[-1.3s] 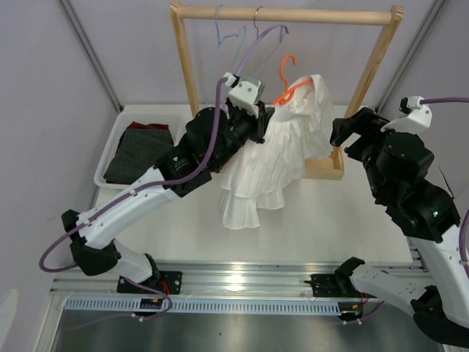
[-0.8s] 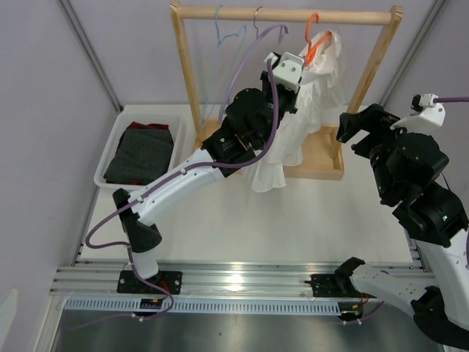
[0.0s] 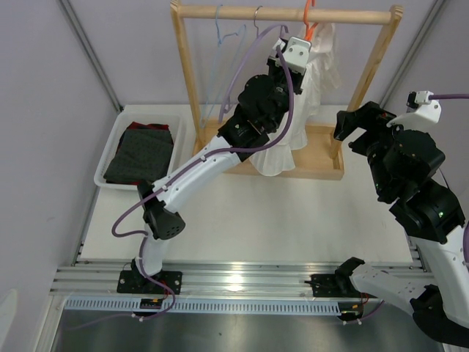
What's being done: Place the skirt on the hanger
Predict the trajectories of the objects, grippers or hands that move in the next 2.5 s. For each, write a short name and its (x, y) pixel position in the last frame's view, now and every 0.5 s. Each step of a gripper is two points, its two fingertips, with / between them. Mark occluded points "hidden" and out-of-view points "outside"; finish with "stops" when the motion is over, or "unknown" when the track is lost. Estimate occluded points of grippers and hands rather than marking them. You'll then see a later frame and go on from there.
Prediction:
white ruffled skirt: (298, 99) (301, 98) (310, 100) (314, 101) (304, 103) (312, 103)
orange plastic hanger: (309, 31) (311, 32) (322, 40) stops
robot's left gripper: (296, 52)/(300, 53) (300, 54)/(303, 56) (308, 59)/(312, 61) (315, 61)/(318, 63) (313, 55)/(328, 62) (286, 48)/(308, 59)

